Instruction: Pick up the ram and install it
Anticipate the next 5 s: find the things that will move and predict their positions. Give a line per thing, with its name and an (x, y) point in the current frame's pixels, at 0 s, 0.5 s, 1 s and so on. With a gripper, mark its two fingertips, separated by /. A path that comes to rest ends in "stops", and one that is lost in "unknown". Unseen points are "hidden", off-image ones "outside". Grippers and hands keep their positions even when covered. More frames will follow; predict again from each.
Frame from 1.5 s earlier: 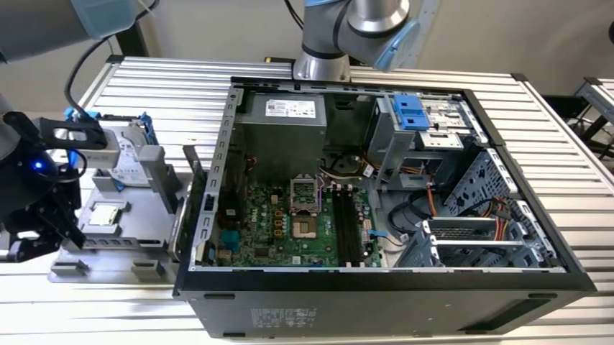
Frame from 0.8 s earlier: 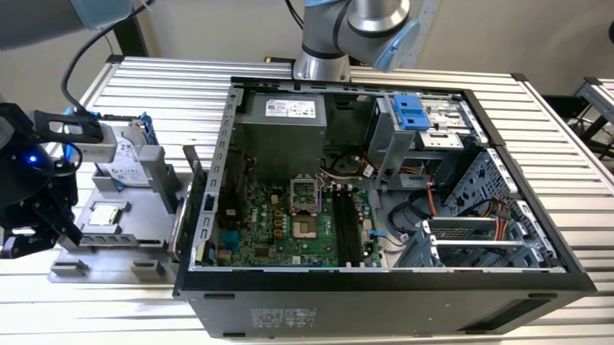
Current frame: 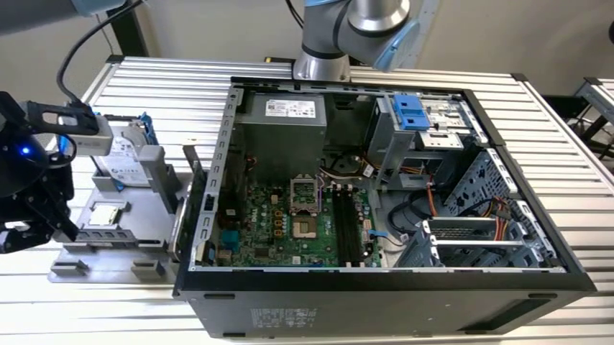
RAM stick: (80, 235) (77, 232) (74, 228) (72, 225) (68, 221) (64, 217) (61, 213) (57, 209) (54, 205) (51, 201) (46, 196)
gripper: (68, 239)/(68, 239) (66, 237)/(66, 237) (63, 234)/(63, 234) (59, 230)/(59, 230) (56, 227)/(56, 227) (52, 223)/(52, 223) (48, 219)/(48, 219) (45, 215)/(45, 215) (41, 211)/(41, 211) (38, 207)/(38, 207) (33, 201)/(33, 201)

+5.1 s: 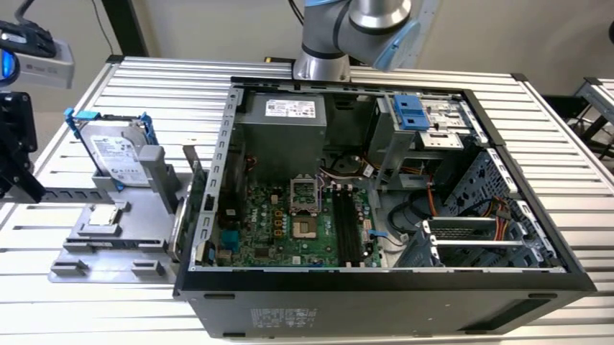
RAM stick: (45, 195) (40, 188) (36, 182) (32, 177) (29, 175) (28, 174) (28, 174) (27, 173) (25, 171) (32, 171) (45, 171)
gripper: (32, 200)/(32, 200) (26, 193)/(26, 193) (20, 187)/(20, 187) (16, 183)/(16, 183) (13, 180)/(13, 180) (13, 180)/(13, 180) (13, 180)/(13, 180) (11, 178)/(11, 178) (10, 176)/(10, 176) (11, 176)/(11, 176) (21, 176)/(21, 176)

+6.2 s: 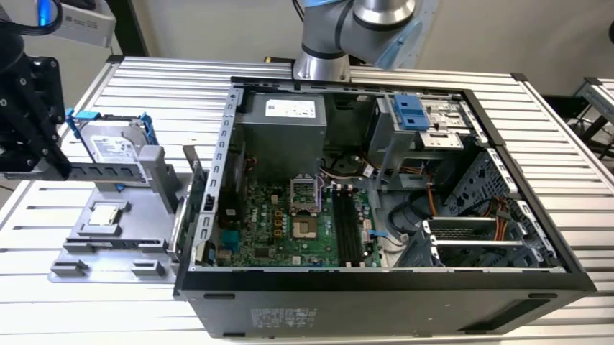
RAM stick: (74, 172) (83, 172) (91, 172) (100, 172) (114, 172) (129, 172) (144, 172) (160, 172) (176, 172) (193, 172) (210, 172)
gripper: (57, 176)/(57, 176) (69, 176)/(69, 176) (76, 176)/(76, 176) (85, 176)/(85, 176) (98, 176)/(98, 176) (113, 176)/(113, 176) (130, 176)/(130, 176) (147, 176)/(147, 176) (164, 176)/(164, 176) (185, 176)/(185, 176) (203, 176)/(203, 176)

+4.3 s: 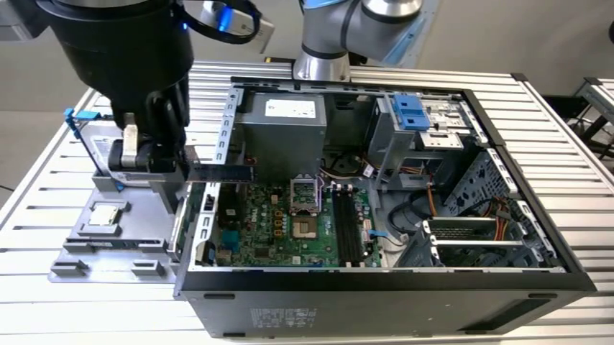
RAM stick: (186, 172) (202, 172) (223, 172) (243, 172) (258, 172) (274, 172) (290, 172) (306, 172) (323, 173) (338, 173) (353, 173)
gripper: (177, 176)/(177, 176) (195, 176)/(195, 176) (214, 176)/(214, 176) (232, 176)/(232, 176) (248, 176)/(248, 176) (264, 176)/(264, 176) (280, 176)/(280, 176) (296, 176)/(296, 176) (311, 176)/(311, 176) (327, 176)/(327, 176) (342, 176)/(342, 176)

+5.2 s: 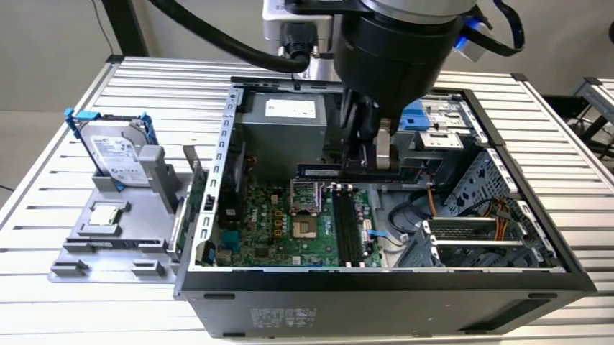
RAM stick: (359, 173) (374, 173) (384, 174) (389, 174) (393, 174) (397, 174) (399, 173) (398, 169) (396, 163) (395, 157) (393, 150)
gripper: (348, 176)/(348, 176) (362, 176)/(362, 176) (376, 176)/(376, 176) (386, 176)/(386, 176) (388, 176)/(388, 176) (389, 176)/(389, 176) (388, 174)/(388, 174) (387, 171)/(387, 171) (385, 165)/(385, 165) (383, 158)/(383, 158) (382, 152)/(382, 152)

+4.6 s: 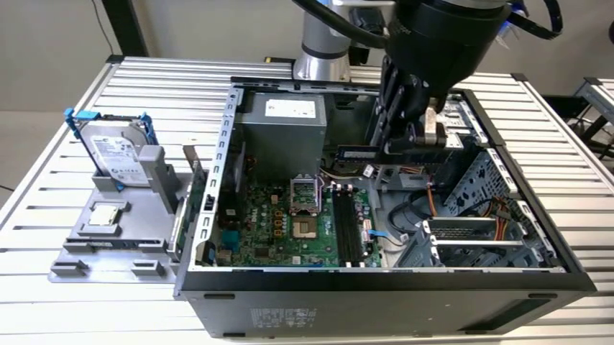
RAM stick: (394, 155) (392, 149) (390, 142) (389, 135) (387, 128) (385, 123) stops
gripper: (383, 158)/(383, 158) (381, 151)/(381, 151) (379, 144)/(379, 144) (377, 137)/(377, 137) (375, 130)/(375, 130) (373, 125)/(373, 125) stops

